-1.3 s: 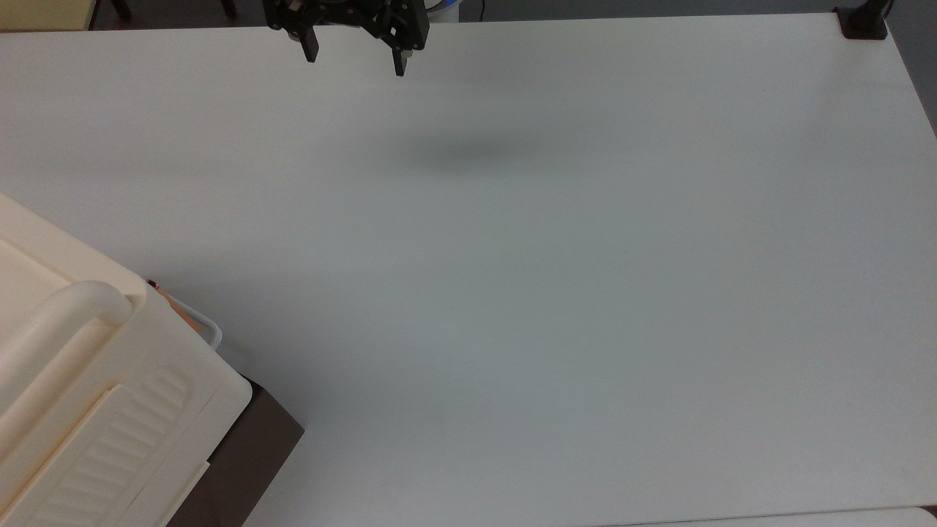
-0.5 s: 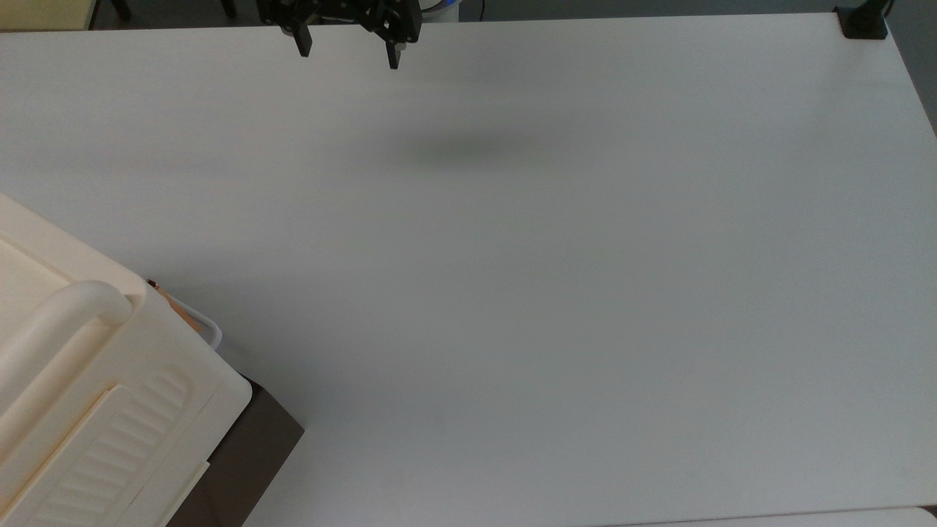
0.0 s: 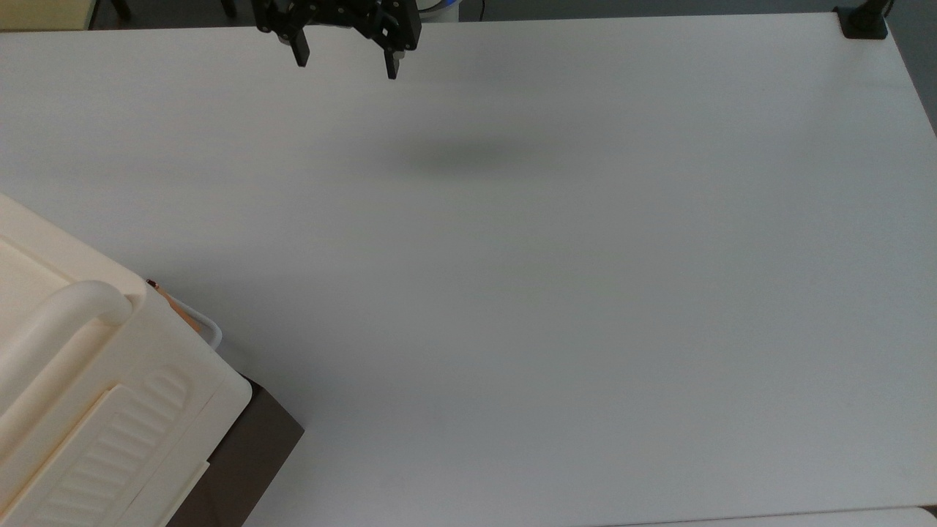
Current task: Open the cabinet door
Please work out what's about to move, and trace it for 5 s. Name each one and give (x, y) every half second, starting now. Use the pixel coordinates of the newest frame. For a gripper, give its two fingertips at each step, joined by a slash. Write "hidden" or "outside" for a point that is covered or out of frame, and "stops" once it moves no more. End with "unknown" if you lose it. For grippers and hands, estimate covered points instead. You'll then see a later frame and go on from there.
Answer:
cream cabinet door: (86, 256) (86, 256) (86, 256) (86, 256) (86, 256) (86, 256) (86, 256) (86, 256) (86, 255) (92, 249) (105, 224)
gripper: (311, 63)/(394, 74) (284, 97)/(370, 110) (246, 142)/(336, 158) (204, 172)/(297, 191) (185, 249)/(271, 281) (116, 265)/(184, 296) (115, 279)/(177, 307) (137, 293)/(162, 304) (146, 295)/(160, 301) (154, 284)/(167, 290) (188, 239)/(201, 243)

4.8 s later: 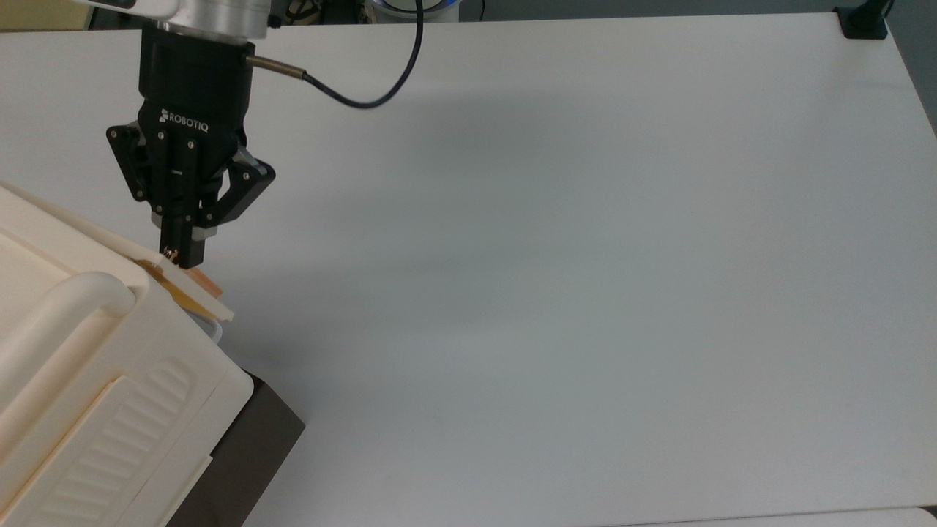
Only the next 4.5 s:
cream cabinet door: (100, 242) (114, 198) (118, 179) (118, 164) (116, 145) (112, 132) (110, 124) (109, 121) stops
gripper: (172, 262)/(185, 267) (211, 189)/(224, 191) (225, 145)/(246, 146) (205, 96)/(260, 92) outside outside outside outside (275, 15)/(360, 23) (252, 18)/(335, 31)

